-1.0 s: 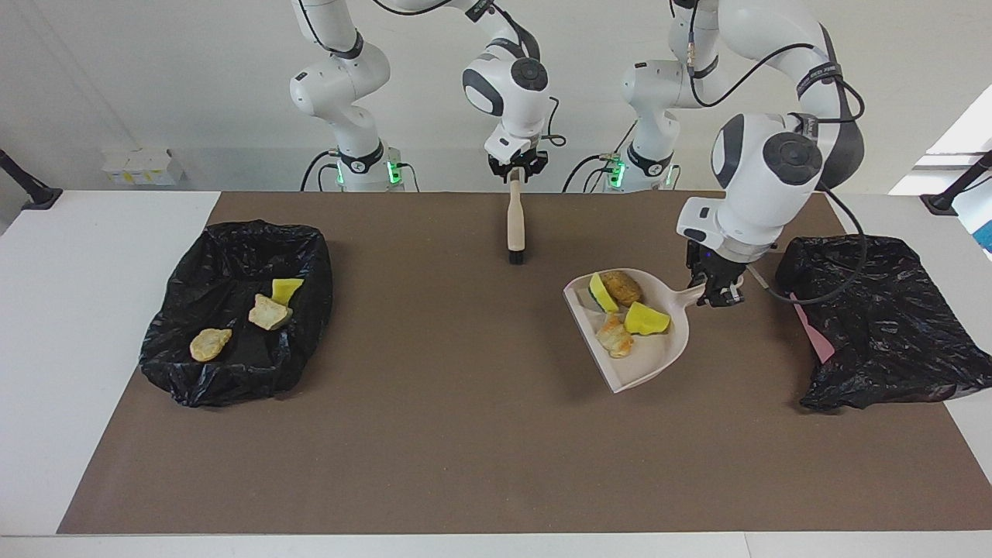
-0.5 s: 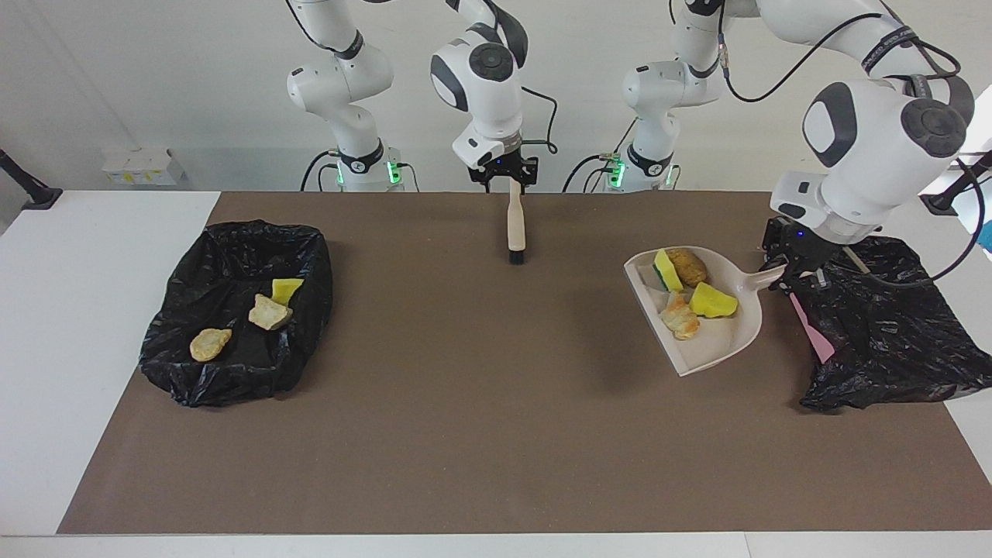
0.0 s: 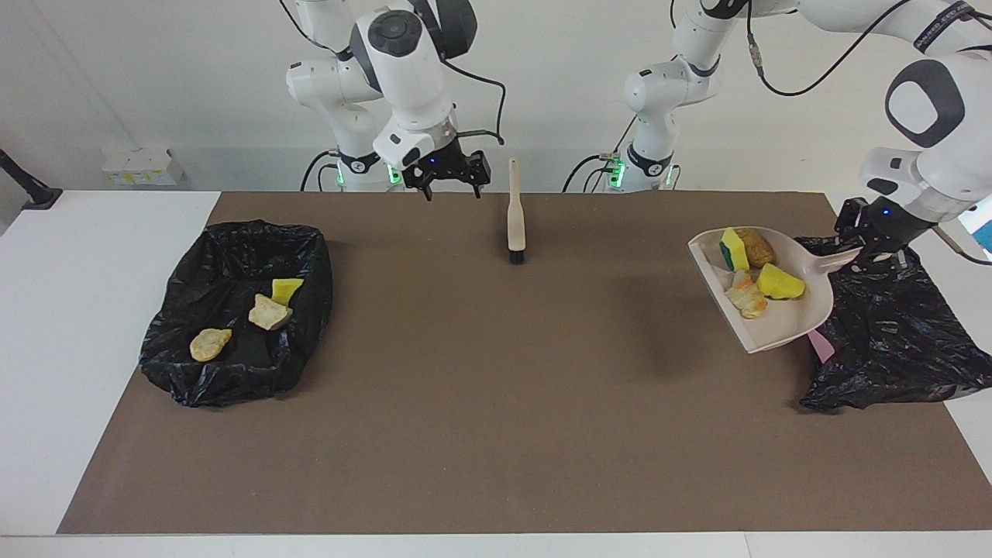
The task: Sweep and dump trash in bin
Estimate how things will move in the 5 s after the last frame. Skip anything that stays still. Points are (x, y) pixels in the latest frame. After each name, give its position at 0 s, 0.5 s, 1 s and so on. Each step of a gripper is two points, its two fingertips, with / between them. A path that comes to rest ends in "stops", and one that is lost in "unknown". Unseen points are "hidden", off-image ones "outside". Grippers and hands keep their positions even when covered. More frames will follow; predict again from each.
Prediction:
pale pink dustpan: (764, 285) (843, 262) (912, 274) (951, 305) (972, 306) (978, 299) (977, 295) (959, 286) (855, 305) (764, 316) (688, 316)
brown potato: (755, 248) (829, 225) (894, 238) (922, 270) (875, 268) (849, 266) (845, 265) (845, 265) hidden (845, 265) (845, 265)
yellow and green sponge piece: (733, 251) (808, 228) (873, 244) (901, 277) (875, 294) (865, 302) (865, 304) (865, 304) hidden (865, 304) (865, 304)
yellow sponge piece: (780, 282) (859, 258) (932, 269) (967, 298) (937, 301) (920, 312) stops
golden bread piece: (747, 296) (825, 272) (892, 285) (928, 313) (873, 325) (851, 329) (851, 329) (851, 329) hidden (851, 329) (851, 329)
robot's left gripper: (847, 252)/(856, 267) (918, 227)/(930, 240) outside outside outside outside outside outside (935, 247)/(948, 261) (787, 252)/(803, 262) (713, 251)/(729, 258)
robot's right gripper: (420, 197)/(466, 194) (337, 186)/(389, 192) (313, 188)/(366, 195) (299, 188)/(352, 198) (274, 178)/(326, 190) (267, 180)/(318, 191) (260, 181)/(312, 192) (254, 184)/(308, 192) stops

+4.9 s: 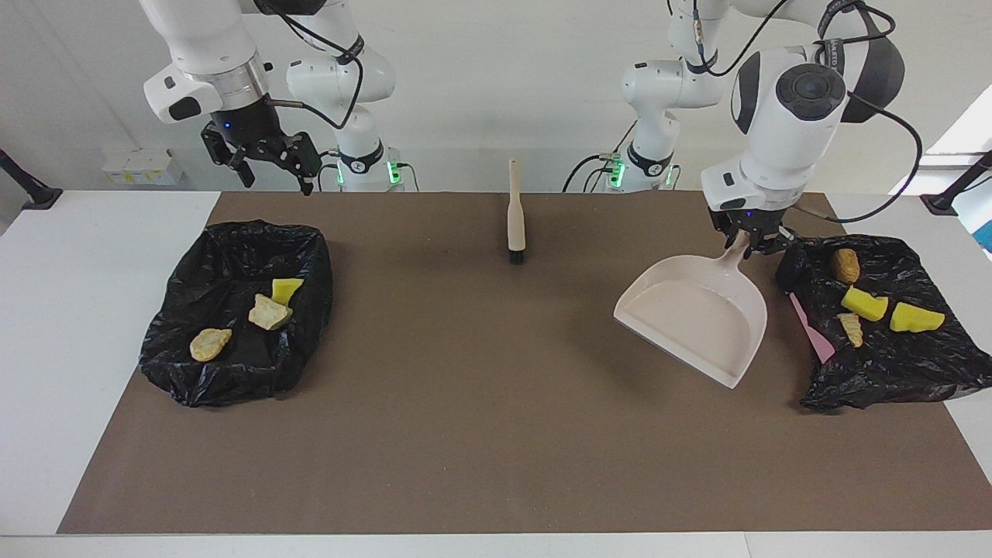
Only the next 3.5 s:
pale pink dustpan: (696, 313) (665, 324) (582, 340) (545, 346) (529, 346) stops
robot's left gripper: (731, 247)/(747, 255) (660, 259)/(676, 265) (579, 277)/(594, 280) (524, 290)/(538, 293) (563, 299)/(607, 300) (657, 299)/(704, 301) (722, 261)/(774, 264) (731, 230)/(784, 234)

